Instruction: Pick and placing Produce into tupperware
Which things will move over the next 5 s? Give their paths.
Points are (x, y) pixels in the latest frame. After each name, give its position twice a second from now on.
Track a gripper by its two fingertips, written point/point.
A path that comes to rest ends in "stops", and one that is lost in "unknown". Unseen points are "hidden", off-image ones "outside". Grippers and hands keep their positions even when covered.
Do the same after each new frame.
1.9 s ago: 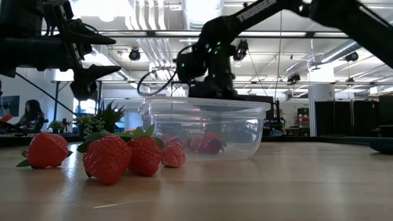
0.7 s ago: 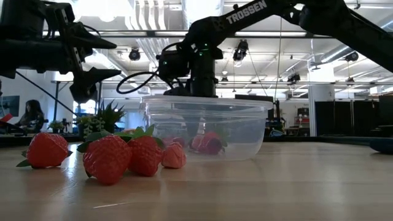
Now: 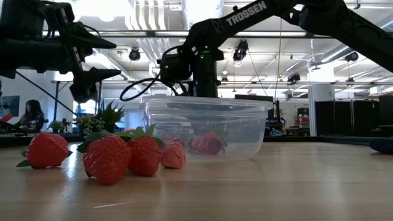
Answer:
robot's left gripper: (121, 69)/(116, 46) (121, 69)/(117, 47) (121, 68)/(116, 45) (121, 70)/(116, 47) (117, 70)/(111, 46) (118, 66)/(111, 41) (118, 67)/(111, 41) (118, 73)/(112, 48) (118, 75)/(112, 51) (118, 78)/(113, 54) (118, 80)/(113, 56)
robot's right gripper: (201, 145)/(212, 145) (204, 144)/(211, 144) (204, 107)/(209, 109) (204, 78)/(208, 85) (202, 90)/(209, 95) (194, 106)/(195, 109) (193, 127)/(195, 127) (194, 133)/(195, 133) (194, 140)/(195, 139) (198, 146)/(198, 145) (197, 148)/(197, 147)

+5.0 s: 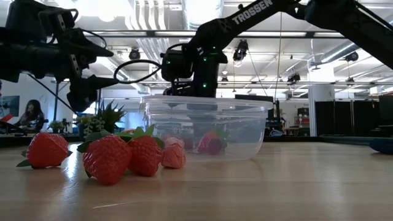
small red berry: hidden hidden (207, 76) (209, 95) hidden hidden hidden hidden hidden hidden hidden
robot's right gripper: (197, 148)/(197, 147) (196, 146)/(196, 145) (203, 103)/(204, 104) (205, 96)/(205, 99) (194, 87)/(199, 91) (179, 121)/(185, 122) (176, 135)/(181, 132) (182, 143)/(187, 140) (184, 145)/(189, 142) (183, 143)/(187, 141) (184, 102)/(187, 105)

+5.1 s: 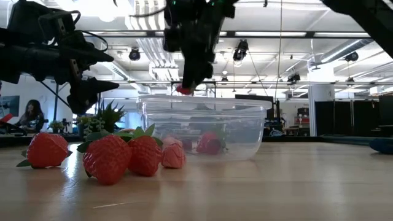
red strawberry: (185, 88) (196, 99) (190, 134) (189, 141) stops
red strawberry: hidden hidden hidden hidden hidden hidden hidden (203, 89) (203, 131) (203, 138) (203, 138)
robot's left gripper: (118, 84)/(114, 61) (118, 85)/(114, 61) (118, 84)/(114, 61) (118, 84)/(114, 61) (118, 86)/(114, 62) (118, 87)/(114, 63) (118, 90)/(114, 67) (118, 91)/(114, 68) (119, 89)/(115, 66) (122, 85)/(118, 62) (122, 88)/(120, 66)
robot's right gripper: (185, 90)/(187, 94) (204, 98)/(201, 102) (169, 93)/(181, 101) (166, 126)/(178, 127) (166, 142)/(176, 141) (166, 143)/(174, 142) (165, 105)/(170, 108) (201, 88)/(201, 96) (198, 91)/(200, 98) (176, 110)/(185, 117) (180, 130)/(185, 132)

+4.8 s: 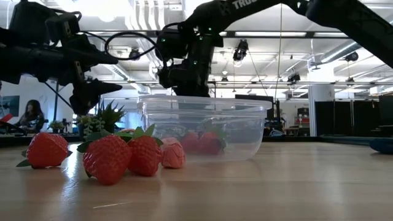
clear plastic container: (204, 128) (204, 128) (203, 126) (200, 119) (201, 128) stops
robot's left gripper: (122, 86)/(118, 63) (122, 91)/(120, 70) (122, 97)/(121, 76) stops
robot's right gripper: (182, 125)/(187, 127) (184, 141)/(187, 142) (182, 140)/(186, 142) (181, 148)/(185, 148) (184, 121)/(186, 123) (188, 89)/(188, 96) (178, 96)/(183, 105) (183, 134)/(188, 139) (180, 138)/(185, 142) (181, 140)/(188, 142) (178, 139)/(191, 143)

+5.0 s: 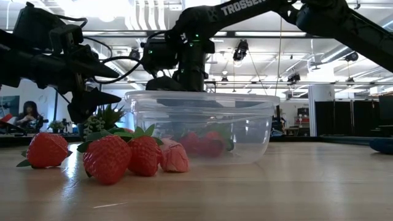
robot's left gripper: (121, 98)/(120, 76) (121, 98)/(119, 77) (121, 98)/(119, 77) (121, 98)/(119, 77) (121, 98)/(119, 77) (121, 98)/(119, 77) (121, 99)/(119, 77) (120, 98)/(119, 76) (118, 95)/(114, 71) (114, 89)/(107, 65) (105, 109)/(95, 92)
robot's right gripper: (178, 139)/(191, 143) (178, 140)/(192, 143) (183, 148)/(196, 150) (182, 150)/(192, 151) (183, 148)/(187, 149) (170, 85)/(173, 90) (171, 66)/(177, 76) (167, 97)/(179, 103) (161, 124)/(170, 127) (165, 132)/(174, 134) (168, 139)/(176, 141)

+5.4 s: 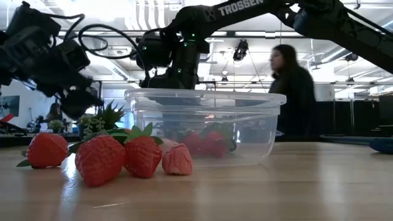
red strawberry: hidden hidden hidden hidden (180, 88) (182, 108) (183, 128) (184, 136) stops
robot's left gripper: (101, 104)/(90, 87) (90, 112)/(78, 96) (90, 106)/(79, 90) (90, 105)/(79, 89) (90, 103)/(79, 87) (89, 104)/(81, 84) (90, 103)/(81, 83) (91, 105)/(84, 86) (96, 100)/(89, 80) (98, 97)/(90, 76) (98, 97)/(90, 77)
robot's right gripper: (168, 139)/(176, 141) (164, 138)/(172, 141) (169, 146)/(176, 148) (172, 142)/(175, 144) (185, 80)/(187, 90) (189, 86)/(191, 100) (197, 84)/(194, 86) (229, 39)/(239, 48) outside/(270, 31) (181, 104)/(228, 131) (157, 149)/(206, 161)

